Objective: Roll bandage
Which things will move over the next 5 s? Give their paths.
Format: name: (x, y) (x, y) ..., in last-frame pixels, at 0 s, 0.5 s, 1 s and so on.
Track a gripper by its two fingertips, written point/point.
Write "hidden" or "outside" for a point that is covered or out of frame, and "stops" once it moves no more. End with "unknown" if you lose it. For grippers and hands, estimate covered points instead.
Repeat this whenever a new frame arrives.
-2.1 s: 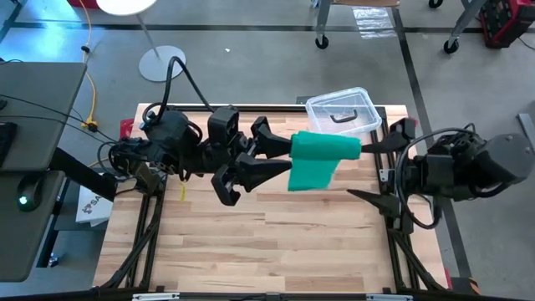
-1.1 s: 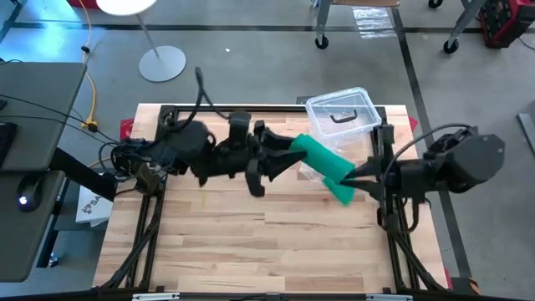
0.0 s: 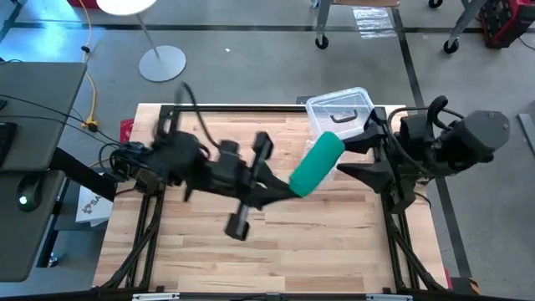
green bandage: (317, 164) (311, 163) (306, 162) (319, 166) (311, 167) (309, 168) (315, 165) (312, 166) (307, 163) stops
robot's left gripper: (304, 190)/(304, 190) (301, 175)/(301, 175) (298, 163)/(298, 164) (298, 155)/(298, 155) (296, 169)/(296, 170) (291, 164)/(285, 182) (296, 148)/(297, 159) (296, 161)/(296, 161) (288, 154)/(288, 154) (287, 147)/(287, 148) (288, 142)/(288, 142)
robot's right gripper: (336, 170)/(332, 151) (340, 188)/(334, 169) (335, 186)/(330, 159) (343, 207)/(334, 177) (325, 171)/(324, 170) (327, 169)/(327, 169) (326, 174)/(326, 174) (326, 176)/(326, 173) (329, 185)/(329, 162) (329, 182)/(332, 161) (326, 181)/(331, 162)

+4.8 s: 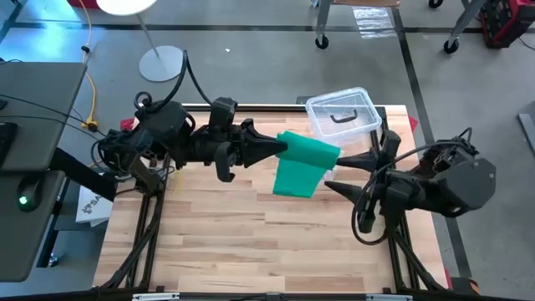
green bandage: (304, 162) (305, 156) (308, 161) (308, 164) (308, 168) (308, 171) (310, 167) (312, 176) (318, 171) stops
robot's left gripper: (288, 144)/(287, 144) (288, 142)/(288, 142) (291, 147)/(291, 148) (294, 154)/(294, 154) (289, 179)/(288, 187) (295, 156)/(294, 164) (294, 167)/(293, 169) (299, 178)/(298, 186) (304, 164)/(304, 171) (301, 173)/(301, 173) (303, 162)/(304, 168)
robot's right gripper: (324, 182)/(328, 162) (326, 178)/(332, 159) (324, 175)/(330, 157) (318, 175)/(322, 154) (322, 174)/(319, 158) (317, 180)/(317, 179) (323, 182)/(322, 168) (322, 174)/(322, 172) (326, 184)/(326, 181) (322, 174)/(323, 160) (325, 181)/(325, 178)

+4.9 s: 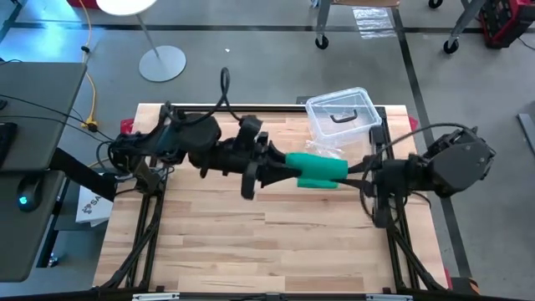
green bandage: (317, 170) (318, 166) (316, 169) (317, 167) (318, 165) (317, 167) (315, 171) (314, 173) (313, 175) (312, 177) (307, 177)
robot's left gripper: (303, 165)/(303, 171) (304, 164)/(304, 165) (301, 175)/(300, 179) (304, 164)/(304, 169) (303, 169)/(302, 170) (297, 184)/(295, 189) (299, 167)/(299, 169) (292, 192)/(292, 193) (295, 174)/(295, 180) (295, 172)/(295, 173) (288, 192)/(288, 195)
robot's right gripper: (323, 178)/(323, 177) (329, 176)/(330, 168) (327, 173)/(327, 165) (328, 179)/(328, 178) (332, 175)/(335, 159) (322, 179)/(322, 177) (322, 189)/(322, 186) (329, 182)/(329, 167) (325, 185)/(325, 184) (325, 186)/(326, 178) (319, 179)/(319, 174)

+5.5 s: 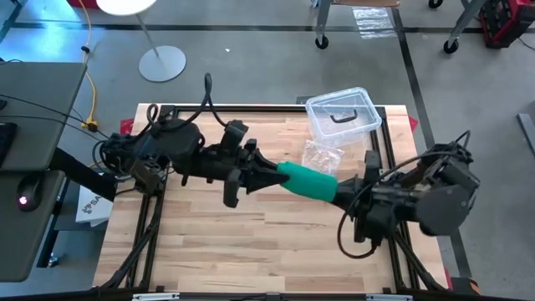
green bandage: (308, 181) (303, 189) (306, 190) (311, 189) (312, 188) (313, 199) (304, 226) (304, 239) stops
clear plastic bag: (321, 161) (321, 161) (321, 161) (321, 161) (321, 161) (321, 161) (321, 161) (321, 161) (316, 158) (311, 155) (307, 153)
robot's left gripper: (290, 171)/(290, 175) (283, 195)/(283, 197) (286, 198)/(285, 200) (294, 190)/(294, 193) (299, 194)/(298, 199) (260, 188)/(260, 200) (242, 175)/(244, 186) (229, 153)/(231, 164) (234, 128)/(237, 139) (252, 124)/(257, 133) (238, 133)/(244, 140)
robot's right gripper: (314, 194)/(314, 193) (330, 188)/(332, 169) (345, 177)/(343, 154) (317, 201)/(315, 175) (302, 199)/(302, 181) (311, 199)/(311, 193) (301, 228)/(302, 222) (309, 229)/(313, 215) (324, 186)/(330, 173) (307, 152)/(314, 142) (310, 162)/(315, 153)

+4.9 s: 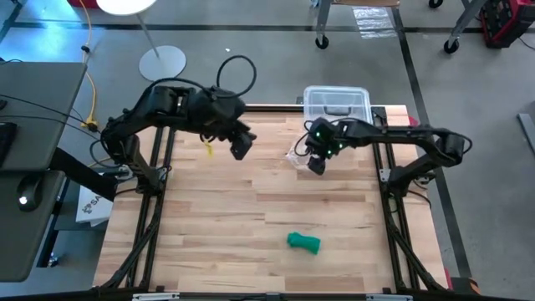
clear plastic bag: (307, 153) (298, 162) (267, 197) (267, 201) (268, 201) (268, 201) (265, 202) (261, 204) (258, 205) (260, 203) (263, 200)
robot's left gripper: (248, 128)/(253, 135) (221, 131)/(226, 139) (216, 127)/(220, 135) (238, 164)/(242, 172) (281, 172)/(282, 180) (276, 183)/(277, 189) (272, 183)/(272, 183) (257, 177)/(257, 177) (255, 194)/(255, 194) stops
robot's right gripper: (308, 165)/(312, 155) (309, 169)/(309, 168) (273, 187)/(275, 185) (300, 197)/(305, 190) (322, 182)/(328, 177) (326, 180)/(332, 174) (327, 174)/(332, 169) (292, 182)/(294, 172) (274, 193)/(274, 182) (271, 195)/(270, 185) (266, 187)/(266, 187)

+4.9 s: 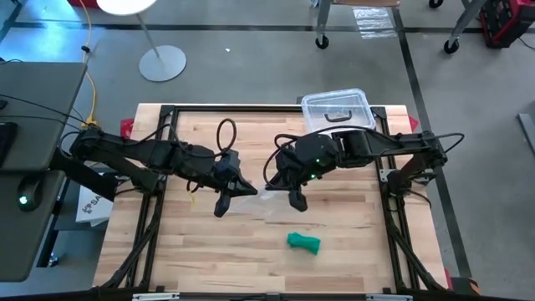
clear plastic bag: (261, 202) (273, 193) (276, 197) (275, 198) (275, 198) (275, 198) (275, 198) (276, 196) (278, 194) (284, 197) (292, 205)
robot's left gripper: (255, 192)/(255, 192) (266, 177)/(265, 186) (275, 179)/(277, 191) (275, 182)/(276, 190) (275, 183)/(276, 190) (270, 181)/(270, 185) (271, 177)/(273, 188) (273, 183)/(273, 186) (270, 182)/(270, 185) (257, 184)/(257, 187) (254, 191)/(254, 200)
robot's right gripper: (267, 188)/(267, 188) (276, 183)/(276, 183) (277, 186)/(277, 186) (274, 185)/(274, 185) (274, 185)/(274, 185) (274, 185)/(274, 185) (274, 186)/(274, 186) (275, 186)/(275, 186) (277, 184)/(277, 184) (290, 175)/(290, 175) (299, 186)/(299, 186)

